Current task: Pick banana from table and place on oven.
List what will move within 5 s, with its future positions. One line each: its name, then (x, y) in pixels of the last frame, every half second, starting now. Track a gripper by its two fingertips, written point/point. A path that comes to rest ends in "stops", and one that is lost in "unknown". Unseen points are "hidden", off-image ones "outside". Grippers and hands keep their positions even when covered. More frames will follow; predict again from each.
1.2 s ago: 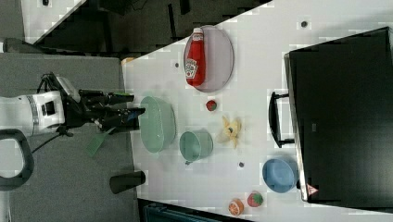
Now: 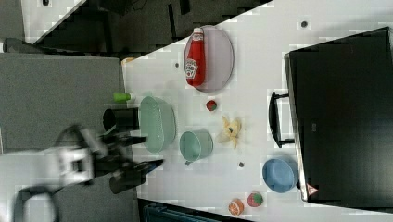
peeled plush banana: (230, 131) (230, 131) (230, 131) (230, 130) (229, 127) (227, 125) (210, 125) (185, 126) (160, 127) (221, 117) (298, 119)
black robot gripper: (148, 139)/(164, 161) (177, 134)/(192, 154) (206, 129)/(221, 147) (218, 127)/(231, 142) (219, 127)/(229, 138) (220, 126)/(228, 134) (202, 126)/(210, 134) (176, 127)/(186, 137) (151, 127)/(162, 140) (211, 120)/(222, 131) (286, 125)/(299, 135)

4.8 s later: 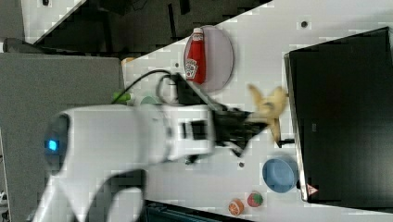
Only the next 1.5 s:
peeled plush banana: (268, 110) (342, 131) stops
black robot gripper: (257, 115)/(268, 124) (325, 139)/(340, 151) (288, 138)/(305, 145) (255, 137)/(274, 140)

